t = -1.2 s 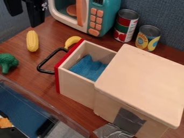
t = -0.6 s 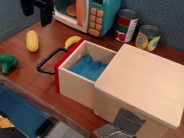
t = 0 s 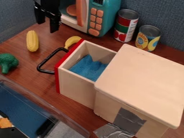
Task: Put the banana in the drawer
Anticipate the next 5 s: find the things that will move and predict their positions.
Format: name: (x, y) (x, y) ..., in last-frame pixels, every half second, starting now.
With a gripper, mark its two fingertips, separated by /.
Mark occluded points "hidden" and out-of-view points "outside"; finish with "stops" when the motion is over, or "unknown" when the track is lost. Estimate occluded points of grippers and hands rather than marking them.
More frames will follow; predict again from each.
yellow toy banana: (73, 41) (73, 41) (73, 41) (73, 41) (73, 41) (71, 40) (69, 30) (67, 18) (73, 27) (82, 42) (86, 56)
black robot gripper: (41, 23)/(55, 31) (58, 24)/(71, 32) (59, 27)/(71, 35) (59, 29)/(71, 38) (62, 34)/(73, 43) (64, 40)/(71, 46) (62, 33)/(67, 37) (58, 21)/(64, 25) (64, 31)/(69, 35) (72, 46)/(76, 51) (76, 60)/(80, 65)

